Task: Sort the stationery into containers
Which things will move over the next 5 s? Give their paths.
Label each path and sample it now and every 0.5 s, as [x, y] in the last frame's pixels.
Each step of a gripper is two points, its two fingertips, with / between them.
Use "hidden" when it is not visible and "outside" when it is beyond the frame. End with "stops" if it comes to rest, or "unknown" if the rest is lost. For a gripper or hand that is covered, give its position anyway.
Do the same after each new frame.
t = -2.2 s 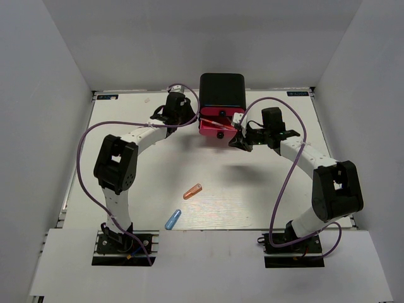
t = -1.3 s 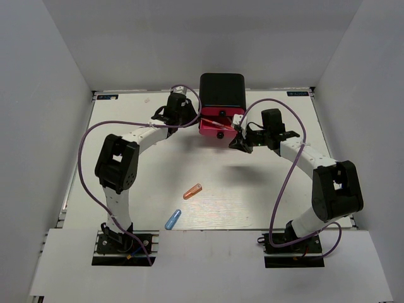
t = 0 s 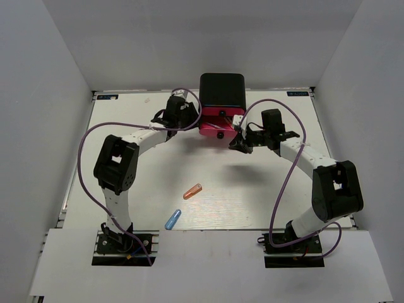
pink middle drawer: [220, 126] [221, 127] [221, 124] [221, 117] stops
robot's left gripper: [196, 123]/[203, 122] [176, 125]/[189, 121] [162, 143]/[174, 138] [163, 150]/[176, 144] [176, 151]/[187, 145] [202, 143]/[208, 138] [210, 135]/[215, 129] [215, 132]/[220, 126] [221, 134]/[224, 130] [219, 134]/[223, 128] [219, 131]/[222, 127]
robot's right gripper: [229, 147]/[229, 145] [222, 154]/[224, 151] [221, 142]/[223, 139] [222, 129]/[225, 126] [222, 125]/[224, 122] [233, 137]/[233, 137] [241, 139]/[241, 139] [244, 138]/[244, 138] stops

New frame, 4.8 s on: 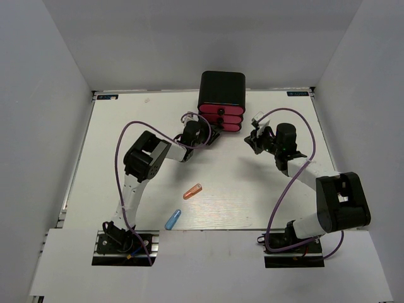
pink bottom drawer: [220, 123] [220, 123] [218, 132] stops
orange translucent tube: [193, 191] [193, 191] [193, 191] [193, 191] [193, 191] [192, 191] [198, 173] [211, 142] [219, 129] [221, 130] [223, 134]
robot's left gripper: [218, 133]/[222, 127] [219, 132]/[221, 128] [217, 144]/[220, 140] [210, 149]/[217, 143] [174, 155]/[190, 148] [152, 178]/[164, 174] [163, 195]/[173, 192] [165, 202]/[177, 200] [168, 202]/[182, 202] [167, 206]/[182, 207] [168, 209]/[183, 211]
robot's right gripper: [245, 139]/[245, 139] [245, 139]/[245, 139] [239, 147]/[243, 141] [234, 168]/[233, 154] [220, 197]/[211, 184] [199, 193]/[193, 182] [196, 187]/[194, 183] [215, 139]/[216, 134] [224, 132]/[226, 127] [225, 132]/[227, 126] [229, 136]/[232, 128]

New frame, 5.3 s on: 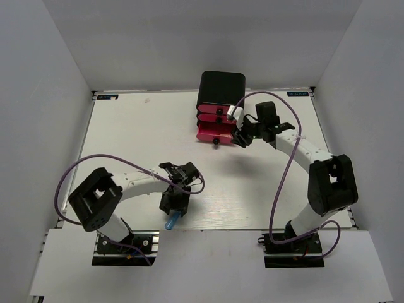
blue translucent tube: [173, 219] [184, 209] [210, 149] [218, 127] [218, 119] [218, 125] stops
robot's left gripper: [169, 213]/[182, 215] [186, 200]/[190, 200] [214, 136]/[218, 135] [213, 123]/[216, 120] [213, 116]/[215, 113] [212, 122]/[214, 119] [211, 126]/[215, 121] [212, 121]/[214, 119] [208, 149]/[210, 148] [211, 153]/[217, 149] [215, 145]/[220, 142]
robot's right gripper: [230, 141]/[233, 134] [232, 146]/[240, 129] [248, 138]/[248, 138] [253, 138]/[253, 138] [252, 141]/[254, 139] [247, 146]/[256, 135] [245, 147]/[257, 134] [245, 147]/[257, 133] [250, 141]/[250, 140] stops

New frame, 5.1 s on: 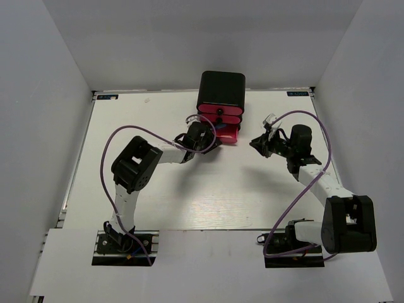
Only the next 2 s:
pink bottom drawer: [218, 132] [218, 130] [219, 125] stops
robot's left gripper: [215, 145]/[221, 142] [215, 141]/[219, 139] [218, 134]/[222, 131] [220, 132]/[224, 128] [208, 152]/[219, 148]
robot's right gripper: [250, 143]/[251, 141] [250, 143]/[252, 141] [251, 144]/[253, 142] [252, 145]/[254, 142] [247, 152]/[258, 140]

